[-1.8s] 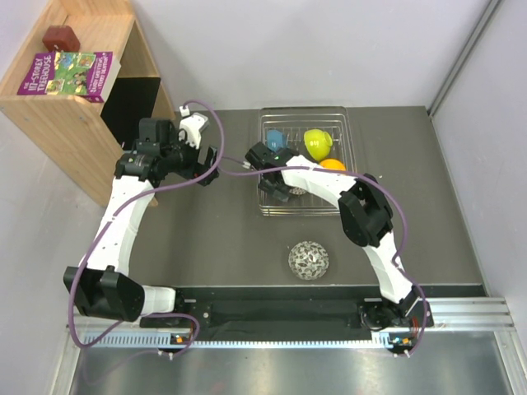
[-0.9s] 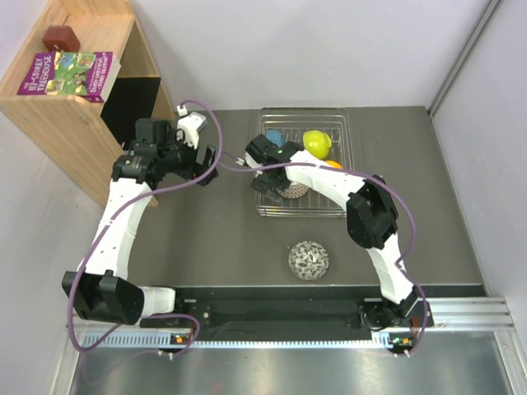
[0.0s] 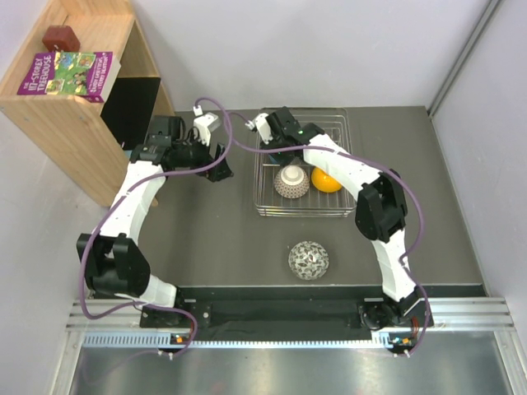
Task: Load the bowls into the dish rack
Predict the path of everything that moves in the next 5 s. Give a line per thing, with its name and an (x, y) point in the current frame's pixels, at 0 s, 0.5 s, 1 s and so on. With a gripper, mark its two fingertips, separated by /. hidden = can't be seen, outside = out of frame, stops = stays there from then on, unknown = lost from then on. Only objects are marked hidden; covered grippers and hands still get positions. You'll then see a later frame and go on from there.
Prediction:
brown patterned bowl: (291, 182) (299, 192) (306, 201) (307, 202) (316, 202) (320, 202) stops
robot's left gripper: (216, 164)/(233, 174) (218, 158)/(236, 169) (217, 157)/(236, 168) (216, 158)/(235, 170) (212, 160)/(231, 173) (214, 162)/(232, 181) (263, 203)/(272, 229) (290, 228)/(296, 253) (297, 235)/(303, 260) (303, 250)/(304, 253) (302, 250)/(302, 251)
robot's right gripper: (279, 162)/(282, 159) (284, 176)/(286, 174) (298, 184)/(300, 183) (293, 186)/(294, 185) (296, 203)/(297, 202) (285, 183)/(300, 165) (331, 145)/(357, 130) (354, 145)/(384, 129) (355, 150)/(385, 133) (354, 152)/(384, 135) (360, 140)/(391, 127)

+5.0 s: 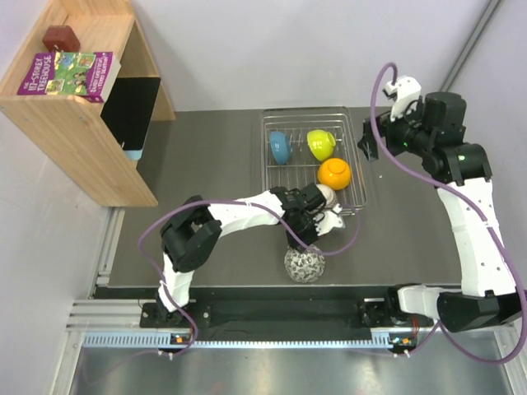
pink bowl with black floral interior: (305, 263) (298, 219) (292, 175) (294, 169) (294, 169) (293, 168) (292, 169) (291, 168) (291, 170) (291, 168) (293, 163)
robot's left gripper: (303, 251)/(303, 252) (289, 194)/(289, 195) (289, 158)/(290, 158) (293, 156)/(293, 157) (293, 156)/(293, 156) (290, 155)/(291, 156) (289, 157)/(290, 158) (288, 156)/(289, 157) (289, 147)/(300, 167) (268, 137)/(283, 157) (246, 146)/(262, 163)
robot's right gripper: (359, 143)/(390, 128) (354, 125)/(376, 120) (325, 148)/(333, 149) (310, 160)/(313, 163) (298, 167)/(299, 170) (296, 169)/(296, 176) (296, 169)/(295, 175) (296, 169)/(295, 174) (295, 171)/(295, 176) (295, 169)/(298, 173) (295, 160)/(304, 163)

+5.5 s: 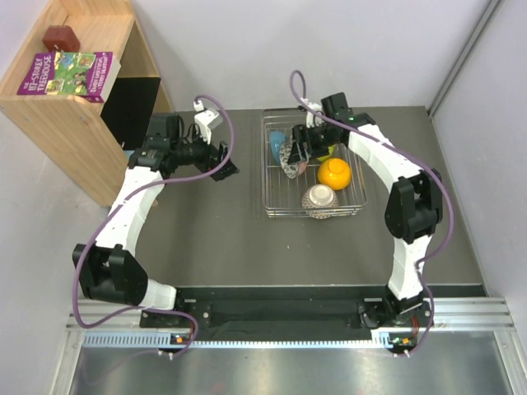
pink bowl with black floral interior: (293, 157) (289, 166) (287, 172) (287, 180) (287, 183) (286, 183) (285, 184) (283, 184) stops
robot's left gripper: (221, 154)/(239, 169) (207, 166)/(225, 178) (201, 167)/(220, 179) (199, 166)/(219, 179) (198, 170)/(218, 182) (198, 170)/(217, 182) (198, 170)/(217, 182) (198, 170)/(217, 182) (197, 166)/(217, 179) (197, 167)/(216, 179) (189, 162)/(207, 170)
robot's right gripper: (289, 163)/(302, 160) (285, 173)/(299, 162) (285, 178)/(298, 163) (287, 186)/(297, 169) (290, 185)/(297, 167) (290, 184)/(296, 166) (286, 187)/(294, 165) (281, 194)/(291, 168) stops

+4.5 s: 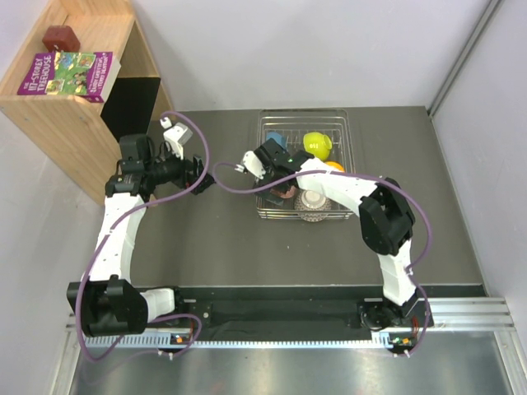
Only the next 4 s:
robot's left gripper: (197, 167)/(216, 179) (189, 162)/(207, 170) (191, 163)/(208, 171) (191, 163)/(208, 171) (191, 164)/(208, 172) (194, 166)/(210, 174) (221, 167)/(236, 177) (178, 170)/(197, 176) (161, 188)/(186, 195)
robot's right gripper: (277, 198)/(287, 172) (278, 197)/(289, 172) (276, 197)/(287, 172) (278, 197)/(289, 172) (279, 199)/(287, 172) (280, 170)/(294, 142) (341, 146)/(368, 130) (375, 169)/(408, 153) (382, 183)/(416, 168)

